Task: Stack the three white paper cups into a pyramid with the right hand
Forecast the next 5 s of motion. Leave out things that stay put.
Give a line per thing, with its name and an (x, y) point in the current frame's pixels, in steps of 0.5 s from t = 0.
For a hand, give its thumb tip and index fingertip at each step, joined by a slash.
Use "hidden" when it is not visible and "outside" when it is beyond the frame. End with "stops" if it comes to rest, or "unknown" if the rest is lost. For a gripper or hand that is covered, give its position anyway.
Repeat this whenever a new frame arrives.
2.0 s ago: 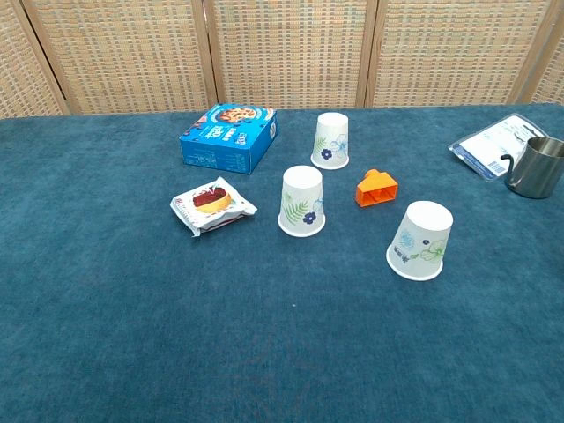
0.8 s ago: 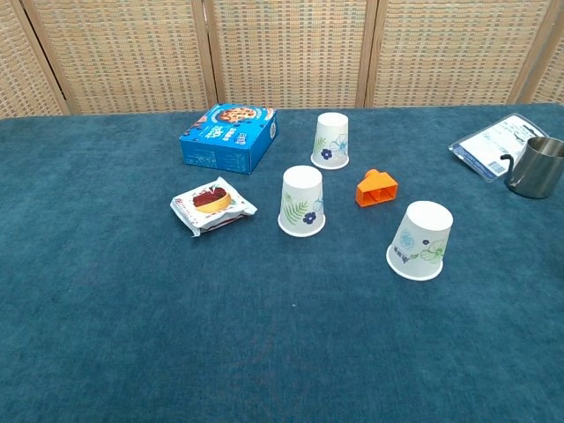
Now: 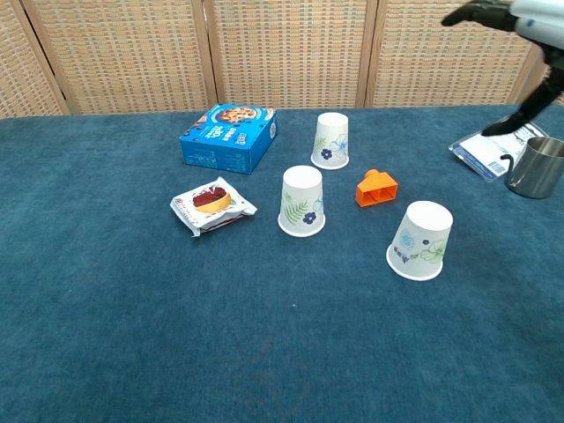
right robot hand: (484, 133)/(443, 23) (380, 87)/(345, 1) (337, 102)/(307, 34) (320, 120)/(295, 68) (334, 138)/(308, 92) (337, 147)/(312, 103) (336, 153)/(312, 113) (334, 151)/(312, 115) (335, 146)/(315, 112) (341, 144)/(321, 105) (350, 146)/(334, 112)

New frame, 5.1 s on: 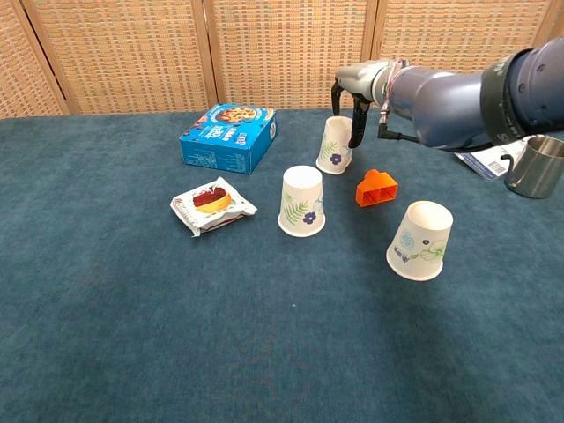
white paper cup: (336, 145) (334, 138) (338, 110) (348, 79) (383, 68) (482, 82) (541, 141) (528, 212) (510, 236) (492, 239) (476, 242)
right robot hand: (352, 146)/(337, 115) (351, 134)/(337, 107) (355, 107)/(341, 77) (369, 77)/(353, 43) (412, 64)/(388, 24) (520, 76)/(487, 33) (562, 132)/(557, 90) (562, 207)/(535, 165) (549, 233)/(510, 192) (529, 235)/(489, 198) (512, 240)/(474, 203)

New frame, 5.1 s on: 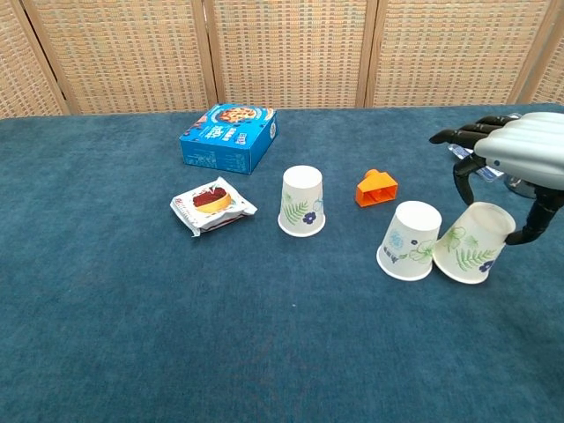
white paper cup: (301, 202) (301, 202) (301, 202) (301, 202) (301, 202) (301, 202) (301, 202) (303, 198) (321, 164) (408, 125) (485, 137)
right robot hand: (509, 241)/(471, 204) (505, 228)/(440, 162) (490, 147)/(426, 69) (399, 127)/(342, 48) (332, 161)/(289, 103) (308, 181)/(272, 130) (315, 199)/(283, 154) (319, 204)/(292, 162) (335, 170)/(308, 127) (426, 132)/(395, 87) (507, 145)/(473, 98)

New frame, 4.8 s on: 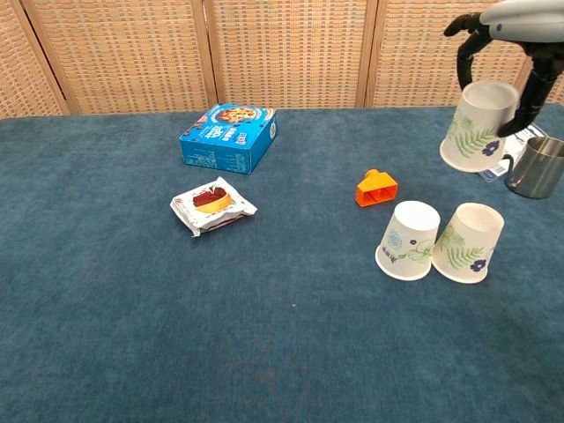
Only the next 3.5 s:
white paper cup: (479, 126) (494, 152) (482, 172) (471, 177) (462, 184) stops
right robot hand: (501, 134)/(466, 88) (517, 160)/(482, 114) (504, 179)/(469, 133) (494, 185)/(459, 138) (486, 192)/(450, 145) (490, 201)/(439, 144) (536, 168)/(466, 88) outside

